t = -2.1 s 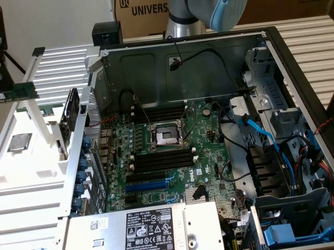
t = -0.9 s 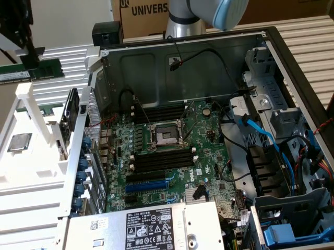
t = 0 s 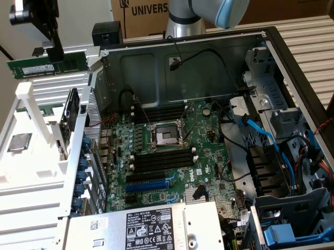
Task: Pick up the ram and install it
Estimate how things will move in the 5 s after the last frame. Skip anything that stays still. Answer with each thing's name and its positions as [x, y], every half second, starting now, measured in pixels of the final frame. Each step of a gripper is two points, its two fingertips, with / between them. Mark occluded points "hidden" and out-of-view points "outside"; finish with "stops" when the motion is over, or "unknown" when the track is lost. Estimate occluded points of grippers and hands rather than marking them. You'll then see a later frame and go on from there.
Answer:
green RAM stick: [49, 65] [66, 63] [83, 61] [98, 59] [113, 57] [126, 56] [138, 59] [148, 62] [149, 67] [150, 72] [151, 76]
black two-finger gripper: [57, 63]/[58, 60] [75, 60]/[76, 58] [92, 58]/[93, 56] [108, 56]/[108, 54] [123, 54]/[123, 52] [136, 53]/[136, 51] [148, 56]/[148, 54] [158, 60]/[158, 58] [159, 64]/[159, 62] [160, 69]/[160, 67] [160, 73]/[160, 71]

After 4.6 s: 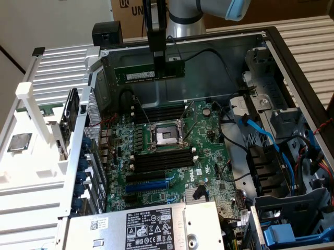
green RAM stick: [150, 72] [151, 77] [151, 79] [151, 79] [151, 80] [151, 81] [152, 84] [153, 86] [155, 90] [156, 94] [157, 98]
black two-finger gripper: [160, 70]/[160, 68] [161, 74]/[161, 72] [161, 77]/[161, 75] [161, 77]/[161, 75] [161, 78]/[161, 76] [161, 80]/[161, 78] [161, 82]/[161, 80] [162, 84]/[162, 82] [165, 89]/[165, 87] [166, 93]/[166, 91] [166, 96]/[166, 94]

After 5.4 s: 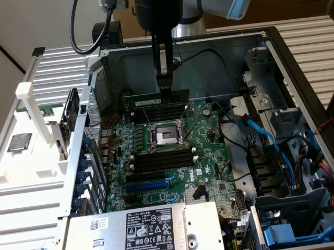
green RAM stick: [157, 100] [158, 104] [159, 108] [160, 114] [161, 120] [162, 127] [163, 134] [163, 139] [164, 143] [164, 146] [164, 147]
black two-finger gripper: [166, 98]/[166, 96] [167, 102]/[167, 100] [169, 106]/[169, 104] [170, 112]/[170, 110] [171, 119]/[171, 117] [171, 126]/[171, 124] [172, 132]/[172, 130] [172, 138]/[172, 136] [173, 142]/[173, 140] [173, 145]/[173, 143] [173, 146]/[173, 144]

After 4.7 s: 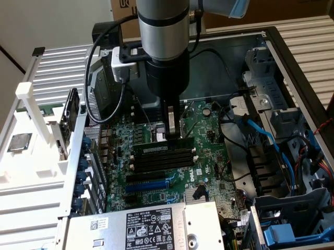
green RAM stick: [164, 147] [164, 148] [164, 148] [164, 150] [164, 151] [164, 152] stops
black two-finger gripper: [173, 146]/[173, 144] [173, 146]/[173, 144] [173, 147]/[173, 145] [174, 149]/[174, 147] [174, 150]/[174, 148] [173, 151]/[173, 149] stops

